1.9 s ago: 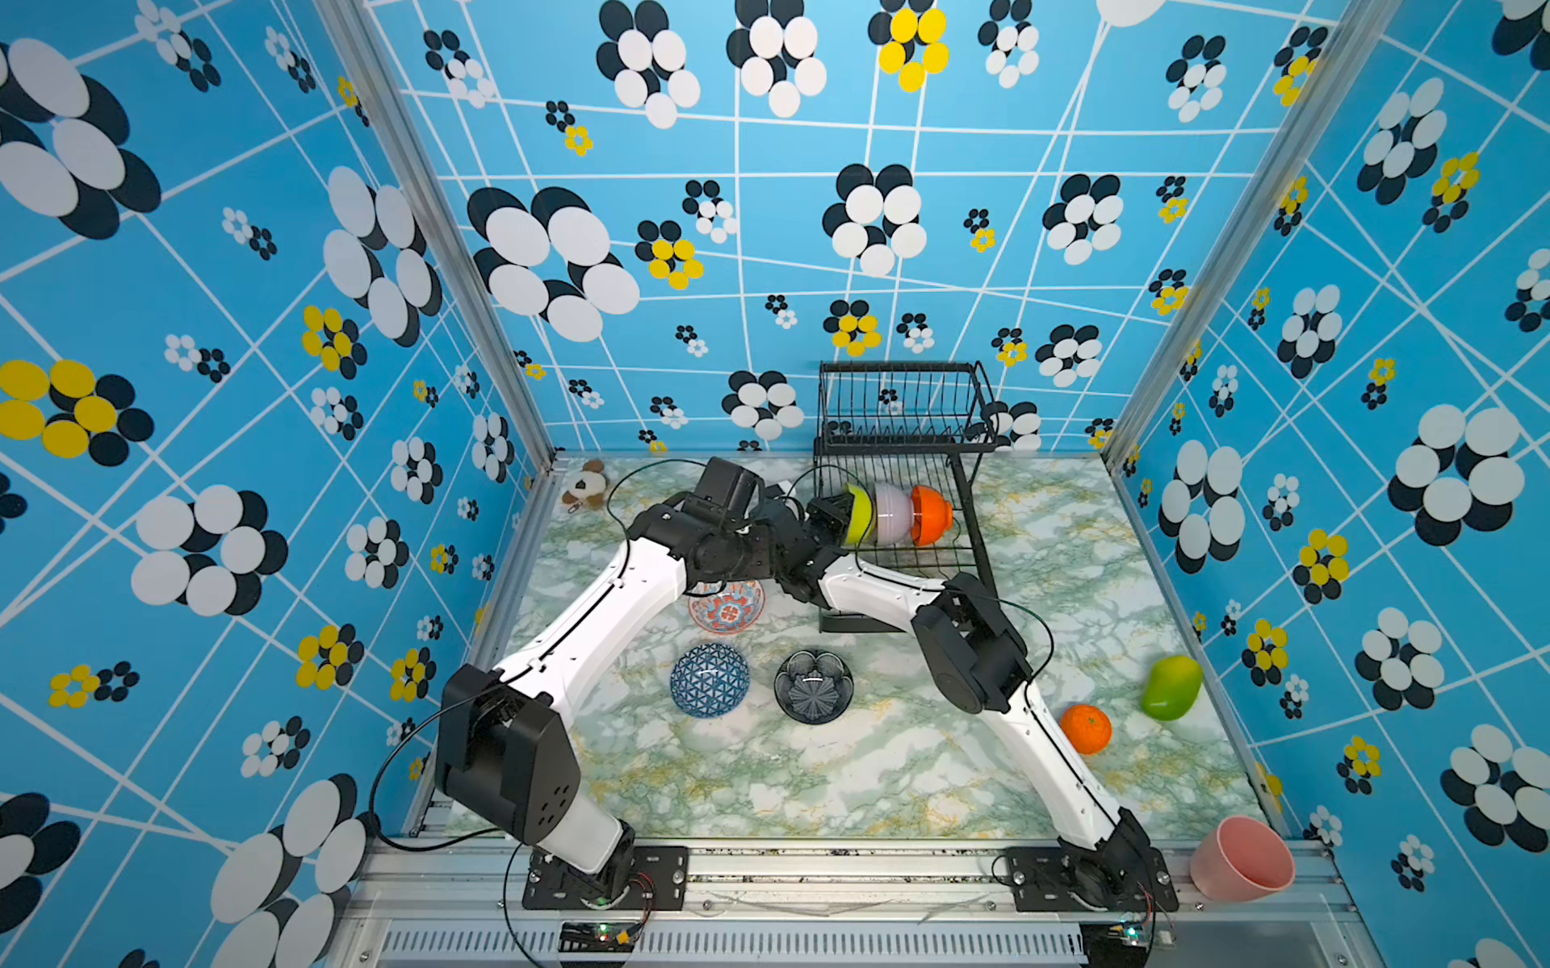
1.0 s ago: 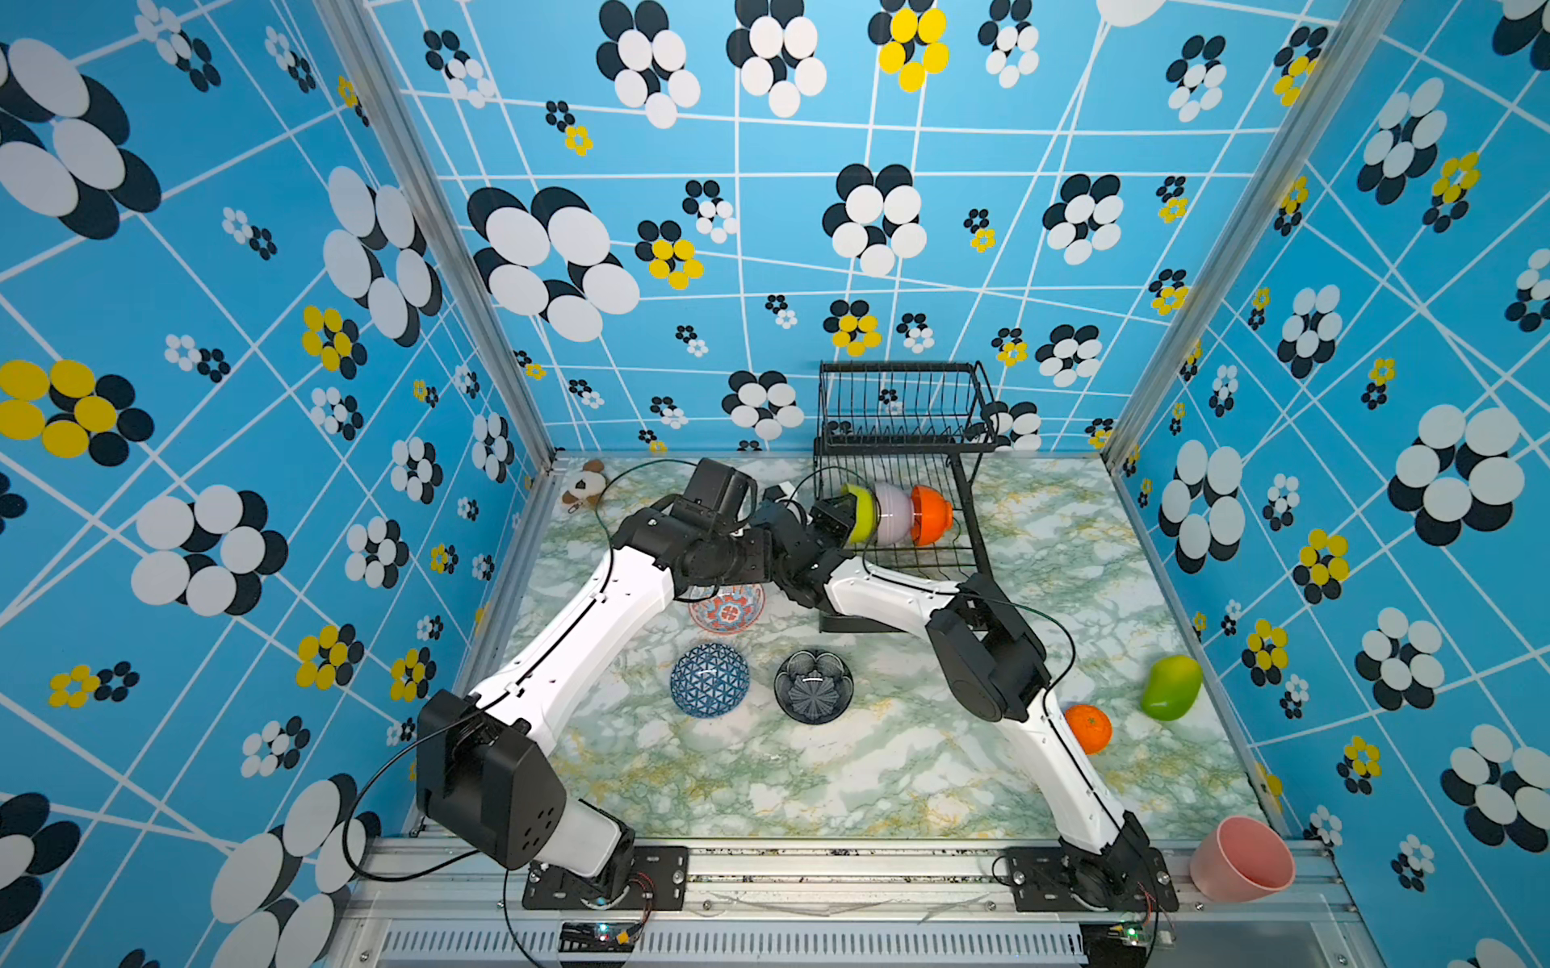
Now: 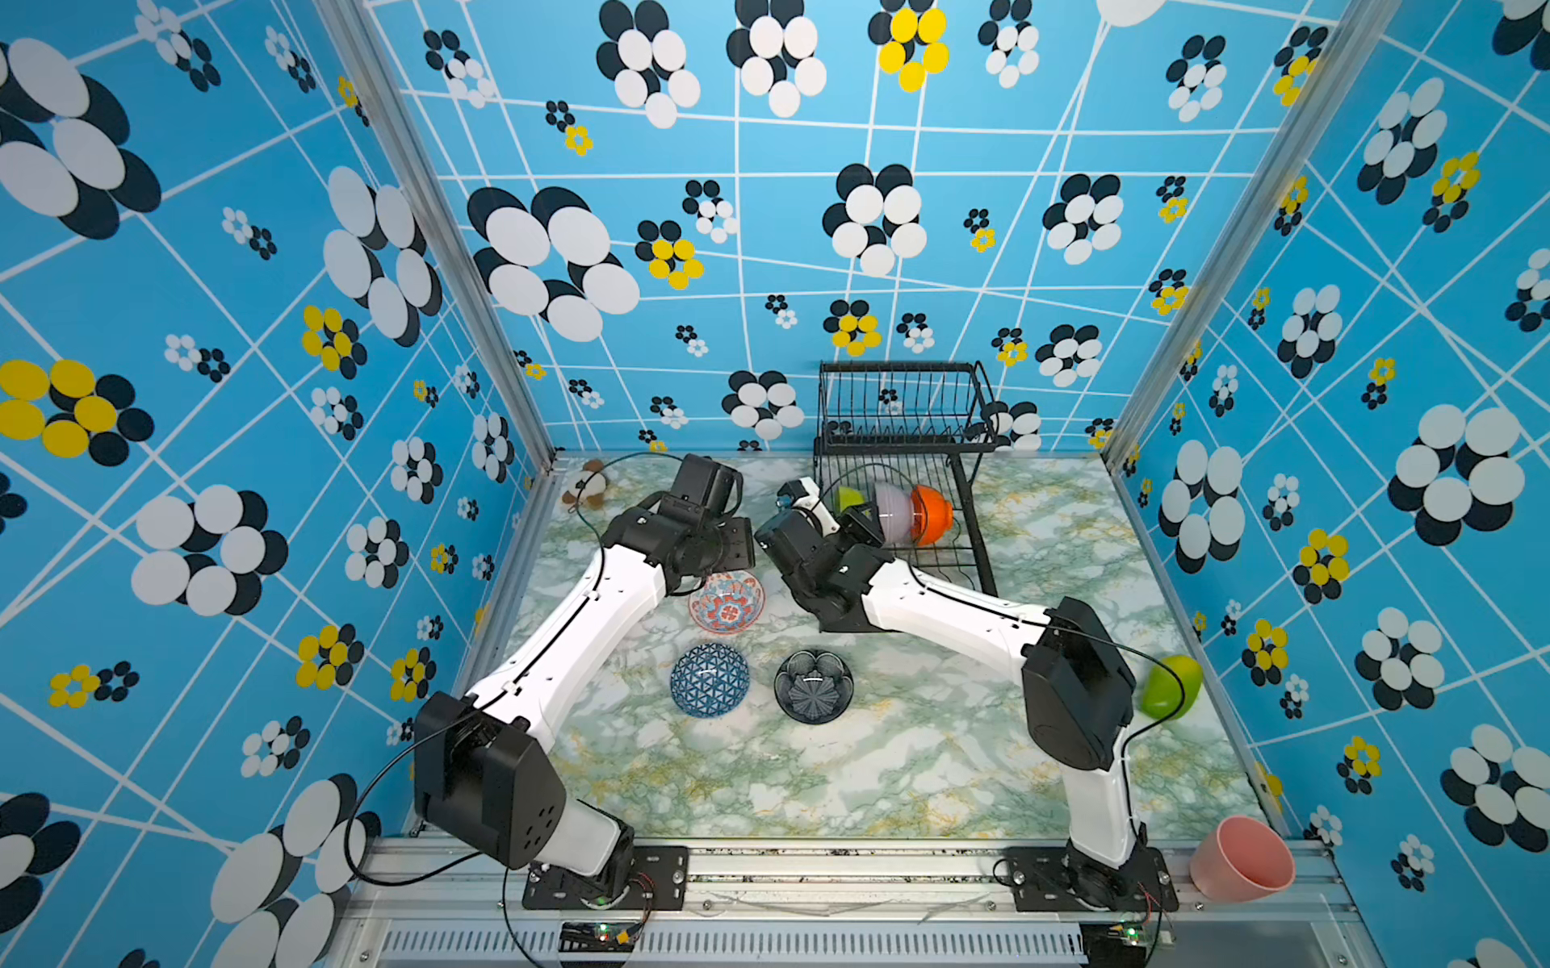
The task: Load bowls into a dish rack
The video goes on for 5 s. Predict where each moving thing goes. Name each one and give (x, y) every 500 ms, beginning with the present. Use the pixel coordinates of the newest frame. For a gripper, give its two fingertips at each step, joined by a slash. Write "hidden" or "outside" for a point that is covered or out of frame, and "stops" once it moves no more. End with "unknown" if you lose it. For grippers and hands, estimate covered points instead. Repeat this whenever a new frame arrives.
red patterned bowl: (727, 600) (727, 600) (727, 600) (727, 600) (727, 600) (727, 600) (730, 596) (733, 593) (736, 575) (765, 563) (803, 590)
robot's left gripper: (709, 551)/(747, 545) (674, 569)/(709, 561) (675, 605)/(708, 597) (678, 612)/(703, 606) (687, 612)/(703, 608) (691, 613)/(701, 610) (698, 609)/(702, 607) (701, 604)/(704, 603) (703, 585)/(706, 584) (742, 575)/(744, 574) (786, 599)/(789, 598)
robot's right gripper: (864, 515)/(875, 504) (900, 546)/(922, 536) (911, 561)/(935, 552) (906, 564)/(930, 556) (904, 566)/(928, 558) (903, 566)/(928, 559) (905, 569)/(929, 562) (905, 570)/(929, 562) (892, 569)/(917, 560) (864, 568)/(905, 555) (848, 582)/(895, 570)

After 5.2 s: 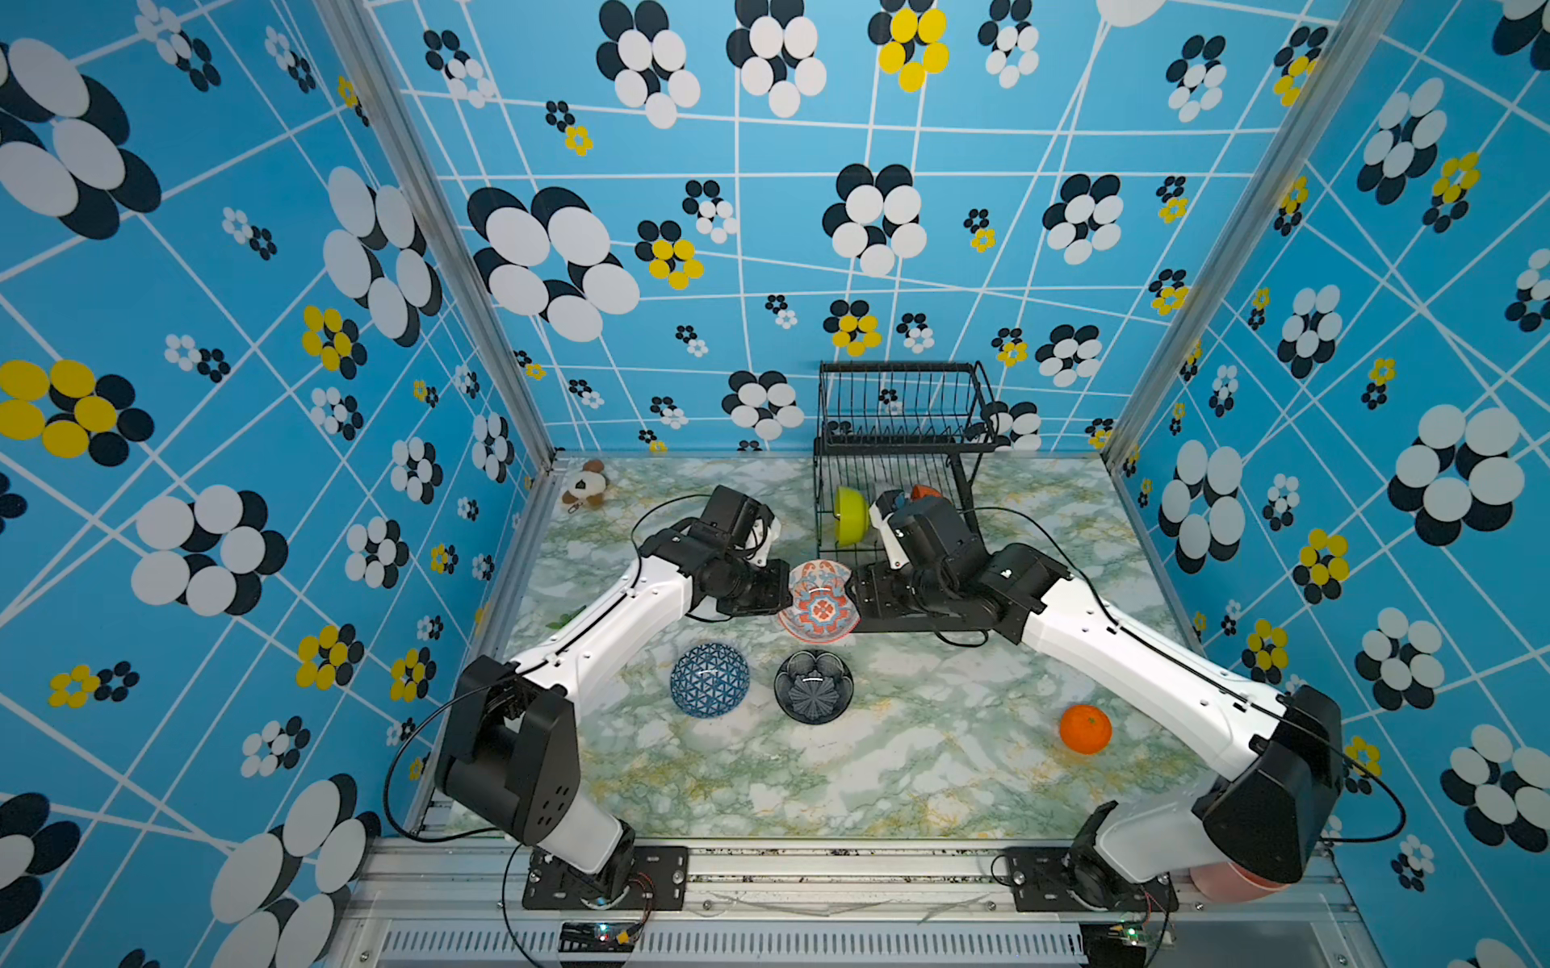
red patterned bowl: (819, 600) (823, 607) (828, 610) (828, 612) (828, 612) (837, 608) (874, 585) (929, 571) (956, 574) stops
robot's left gripper: (789, 601)/(791, 601) (793, 606)/(796, 606) (797, 609)/(800, 609) (797, 609)/(799, 609) (796, 609)/(799, 609) (778, 603)/(819, 604) (758, 584)/(805, 586) (741, 578)/(788, 575) stops
robot's right gripper: (847, 589)/(893, 578) (852, 598)/(885, 593) (858, 597)/(877, 596) (858, 601)/(870, 600) (859, 604)/(861, 604) (867, 603)/(869, 602) (903, 576)/(906, 576) (967, 568)/(971, 568) (994, 563)/(997, 562) stops

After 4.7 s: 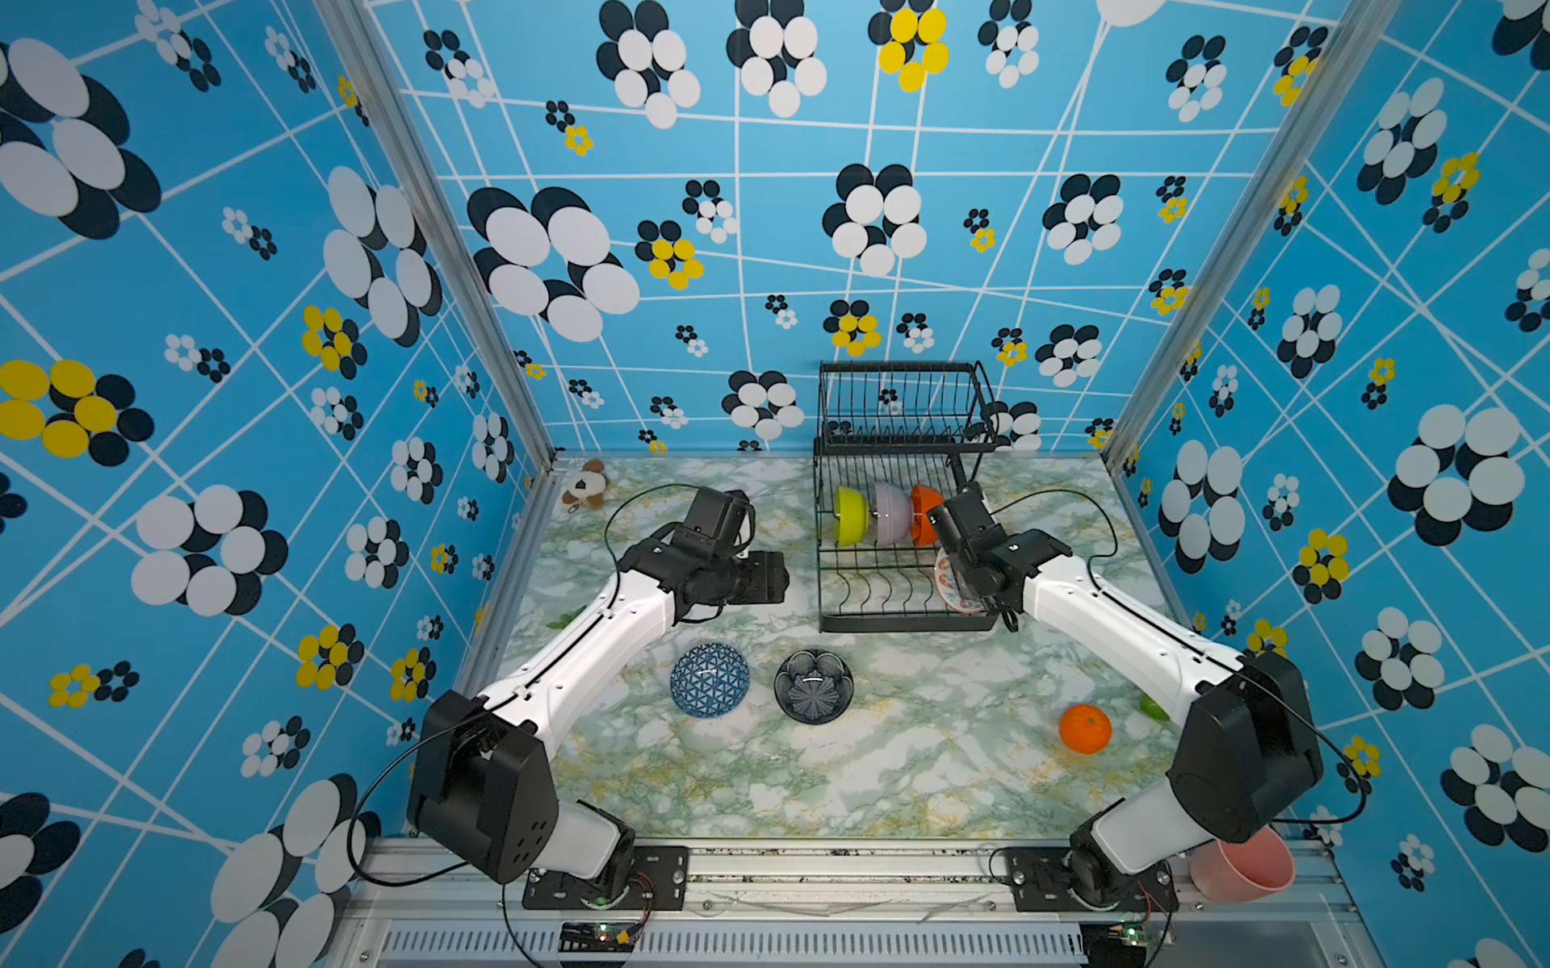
robot's right gripper: (998, 559)/(1001, 559) (992, 552)/(995, 551) (979, 548)/(982, 547) (963, 542)/(965, 540) (965, 541)/(967, 540) (954, 547)/(956, 545) (954, 547)/(956, 545) (954, 550)/(958, 546) (951, 551)/(956, 546) (947, 554)/(956, 547) (936, 552)/(956, 539)

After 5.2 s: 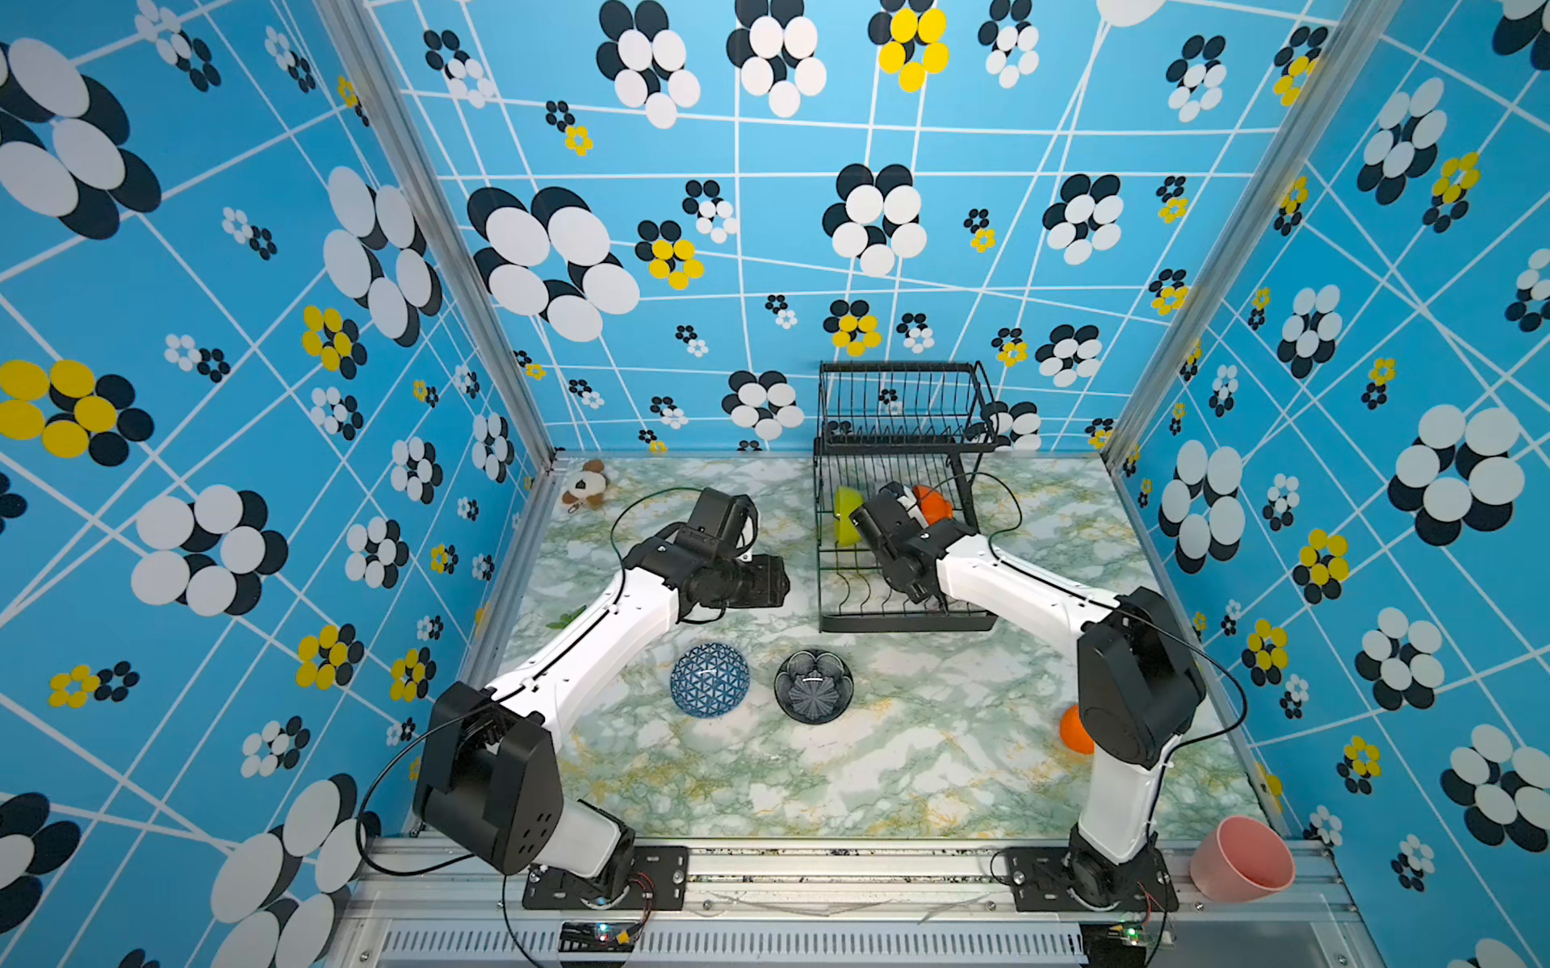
robot's left gripper: (750, 589)/(788, 587) (769, 604)/(798, 606) (778, 634)/(804, 642) (772, 652)/(803, 667) (771, 658)/(796, 669) (780, 668)/(793, 674) (790, 672)/(794, 673) (792, 669)/(795, 670) (797, 661)/(800, 662) stops
robot's right gripper: (930, 551)/(957, 536) (924, 549)/(961, 538) (943, 569)/(983, 562) (948, 577)/(988, 572) (949, 581)/(990, 575) (951, 583)/(992, 578) (952, 583)/(992, 578) (949, 584)/(990, 579) (931, 596)/(974, 592) (880, 627)/(918, 623) (865, 631)/(896, 630)

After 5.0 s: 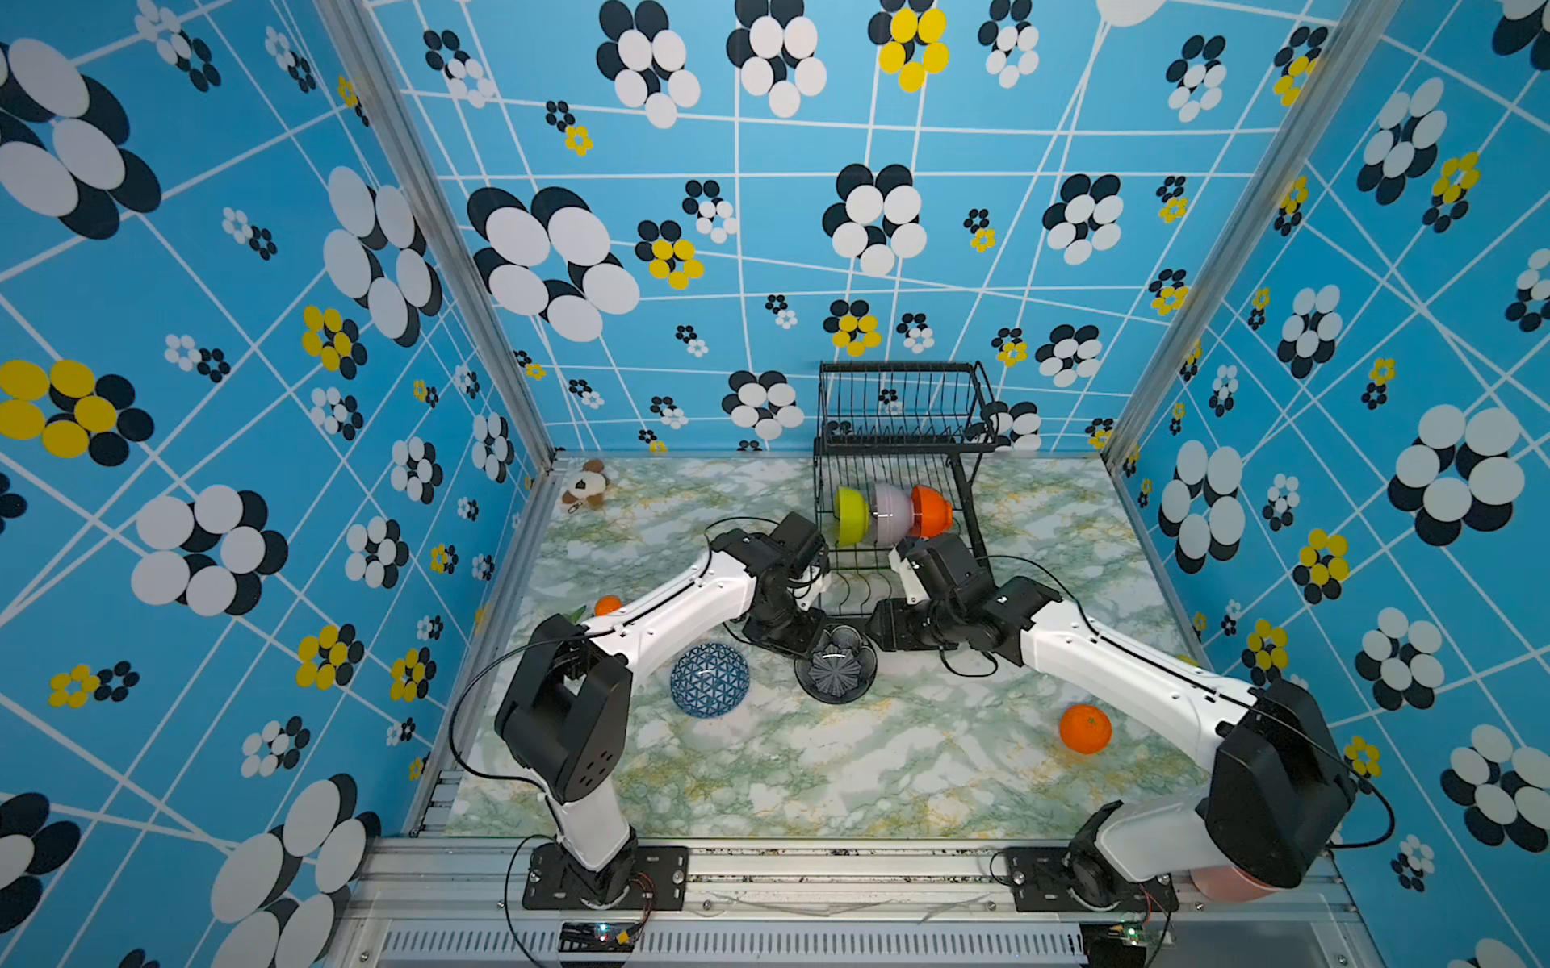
black patterned bowl: (836, 663) (833, 661) (836, 658) (838, 656) (842, 656) (851, 649) (869, 629) (900, 584) (913, 573) stops
robot's left gripper: (805, 655)/(808, 656) (803, 653)/(806, 654) (805, 649)/(808, 650) (803, 649)/(808, 650) (793, 640)/(827, 650) (789, 623)/(828, 634) (762, 592)/(802, 596) (748, 586)/(788, 587) stops
robot's right gripper: (866, 630)/(897, 629) (859, 646)/(880, 645) (862, 651)/(866, 650) (861, 652)/(865, 652) (868, 652)/(872, 652) (881, 654)/(884, 653) (902, 622)/(906, 621) (934, 565)/(938, 564) (944, 554)/(948, 552) (944, 547)/(947, 545) (935, 548)/(938, 545)

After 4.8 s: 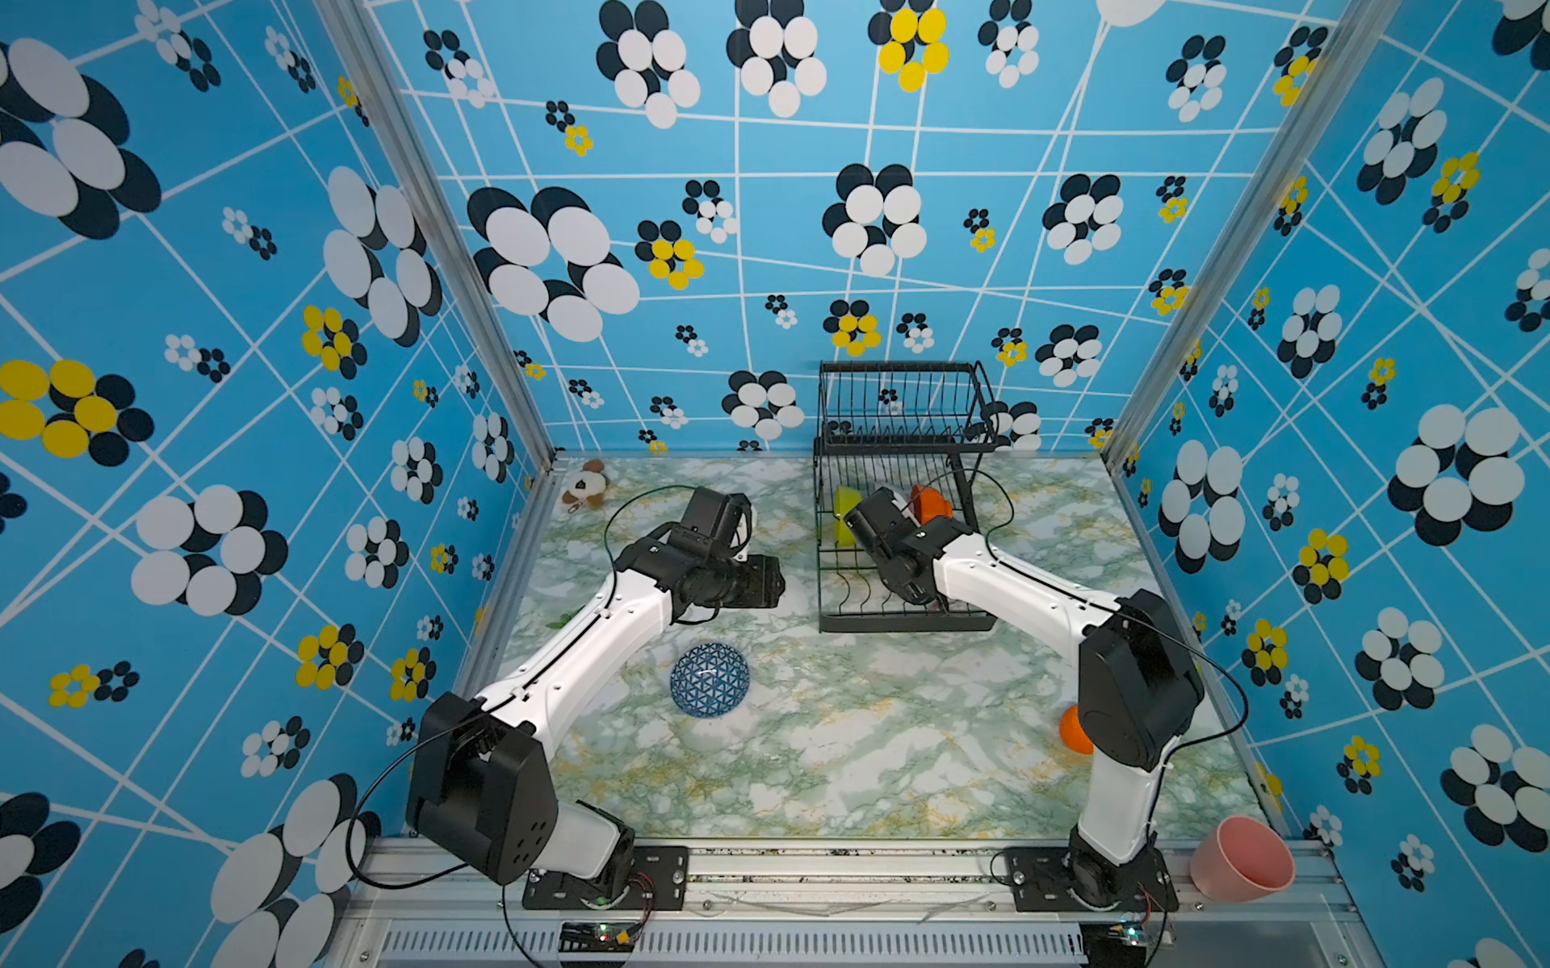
robot's right gripper: (938, 548)/(941, 545) (931, 546)/(934, 544) (925, 547)/(927, 544) (919, 544)/(921, 541) (910, 544)/(912, 541) (905, 542)/(906, 540) (905, 544)/(906, 542) (906, 546)/(908, 544) (905, 546)/(907, 544) stops

